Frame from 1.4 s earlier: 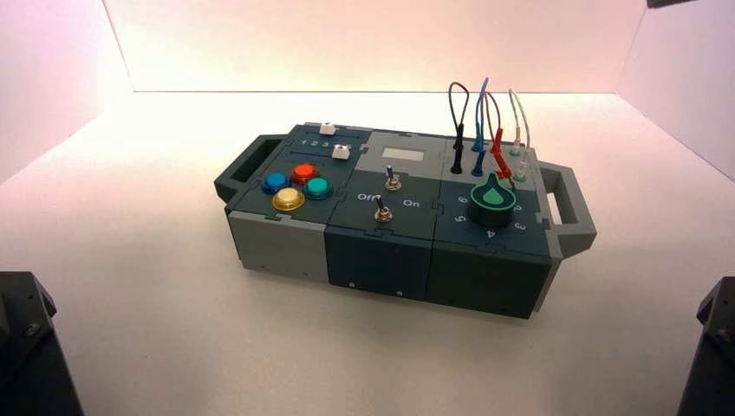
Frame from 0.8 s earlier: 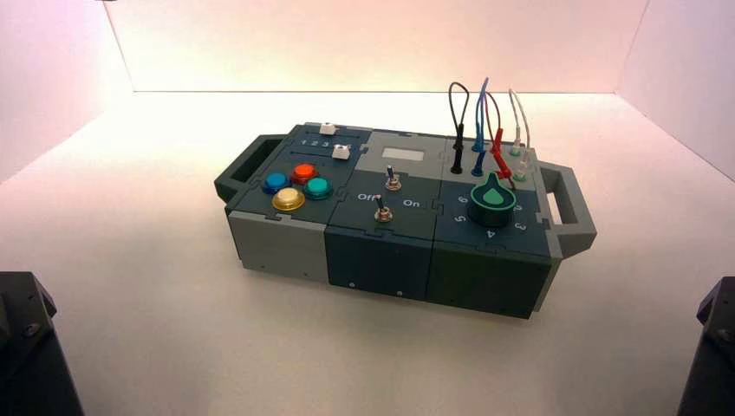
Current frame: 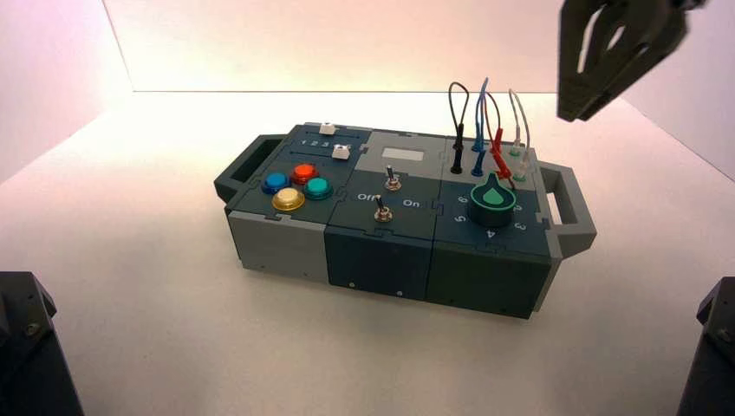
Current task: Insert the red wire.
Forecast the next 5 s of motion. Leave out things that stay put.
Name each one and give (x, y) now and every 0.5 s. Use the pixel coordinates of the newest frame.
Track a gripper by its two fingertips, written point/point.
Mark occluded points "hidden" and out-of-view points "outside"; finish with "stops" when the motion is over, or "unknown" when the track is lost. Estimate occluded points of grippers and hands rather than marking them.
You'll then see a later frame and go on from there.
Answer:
red wire with plugs: (496, 140) (496, 140) (496, 140) (496, 140) (496, 140) (496, 140) (495, 133) (494, 123) (494, 116) (498, 117) (499, 120)
robot's right gripper: (571, 97)/(612, 101) (498, 146)/(539, 135) (482, 158)/(526, 140) (482, 165)/(524, 145) (477, 168)/(517, 146) (476, 172)/(513, 151) (485, 168)/(507, 155) (492, 150)/(497, 147) (485, 119)/(490, 116) (495, 123)/(502, 121) (493, 127)/(500, 125)

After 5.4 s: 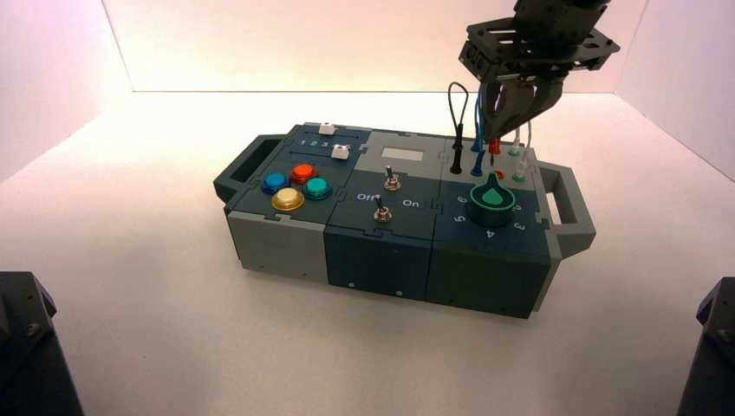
robot's right gripper: (487, 130)/(495, 129) (492, 129)/(499, 127) (494, 131)/(502, 130) (496, 136)/(504, 135) (496, 137)/(504, 135) (495, 147)/(503, 145) (498, 145)/(505, 144) (500, 136)/(507, 135) (497, 132)/(504, 131) (495, 134)/(502, 132) (492, 142)/(500, 141)

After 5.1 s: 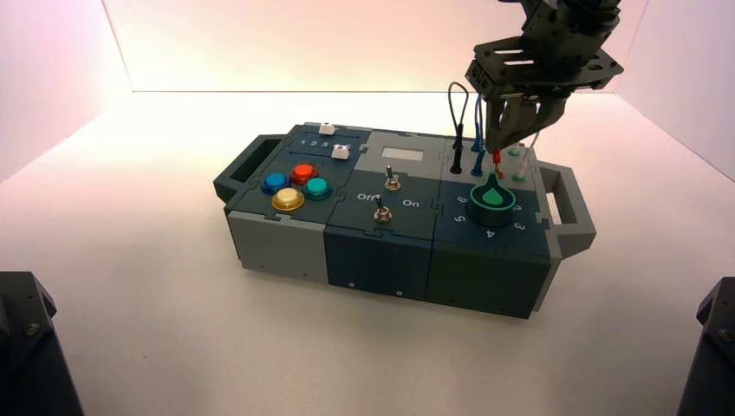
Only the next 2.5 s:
robot's right gripper: (492, 142)/(499, 141) (495, 146)/(503, 144) (504, 152)/(512, 150) (497, 162)/(505, 161) (490, 164)/(498, 162) (473, 177)/(519, 167)

